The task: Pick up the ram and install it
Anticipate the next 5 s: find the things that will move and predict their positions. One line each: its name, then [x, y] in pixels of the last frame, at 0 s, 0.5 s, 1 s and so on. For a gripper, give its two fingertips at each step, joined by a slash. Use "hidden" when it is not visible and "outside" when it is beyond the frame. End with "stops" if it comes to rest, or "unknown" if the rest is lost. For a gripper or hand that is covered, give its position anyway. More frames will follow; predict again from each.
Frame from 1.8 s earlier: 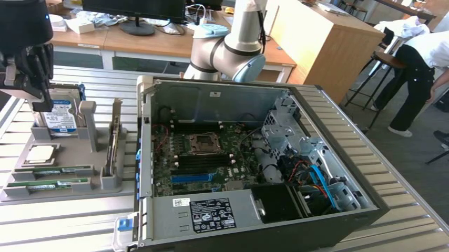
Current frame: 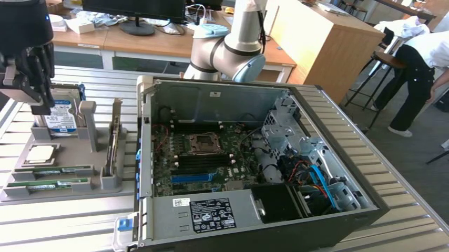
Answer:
gripper: [45, 109]/[44, 111] [47, 105]/[42, 115] [48, 105]/[43, 115] [48, 104]/[43, 114] [49, 105]/[43, 115] [49, 108]/[44, 118] [50, 111]/[46, 121] [51, 113]/[47, 123] [52, 115]/[47, 125] stops

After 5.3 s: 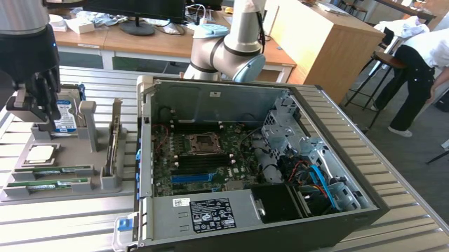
gripper: [53, 119]/[49, 130] [54, 121]/[49, 131] [55, 123]/[50, 134] [56, 126]/[51, 136] [56, 128]/[52, 139] [57, 131]/[53, 141] [57, 131]/[53, 142] [57, 132]/[52, 142] [55, 132]/[50, 142] stops

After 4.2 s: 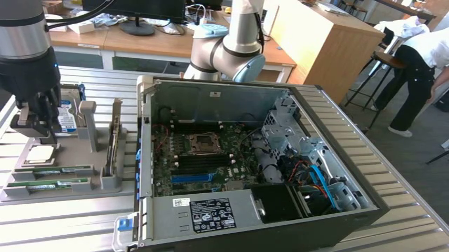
gripper: [55, 132]/[50, 142] [54, 133]/[50, 143] [53, 134]/[49, 145] [53, 136]/[48, 147] [53, 136]/[48, 147] [54, 138]/[49, 149] [54, 140]/[50, 151] [55, 142]/[51, 153] [56, 144]/[51, 155] [56, 146]/[52, 157] [57, 148]/[53, 159]

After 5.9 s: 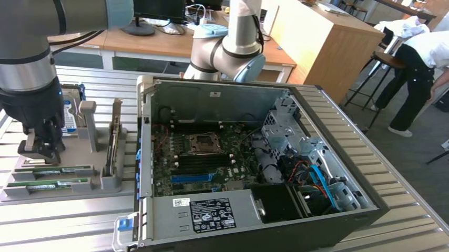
gripper: [58, 151]/[54, 162] [59, 152]/[55, 163] [59, 154]/[55, 164] [59, 154]/[55, 165] [59, 156]/[55, 166] [58, 158]/[54, 168] [58, 158]/[54, 169] [58, 159]/[54, 170] [59, 161]/[55, 172] stops

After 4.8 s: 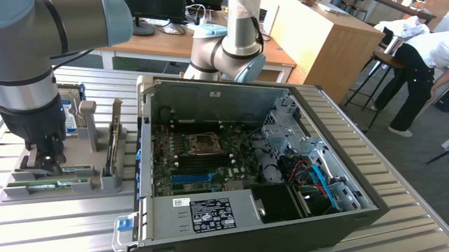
gripper: [59, 163]/[56, 174] [60, 164]/[56, 175] [60, 165]/[56, 176] [60, 166]/[56, 177] [60, 166]/[56, 177] [60, 168]/[57, 179] [61, 169]/[57, 180] [62, 171]/[58, 182] stops

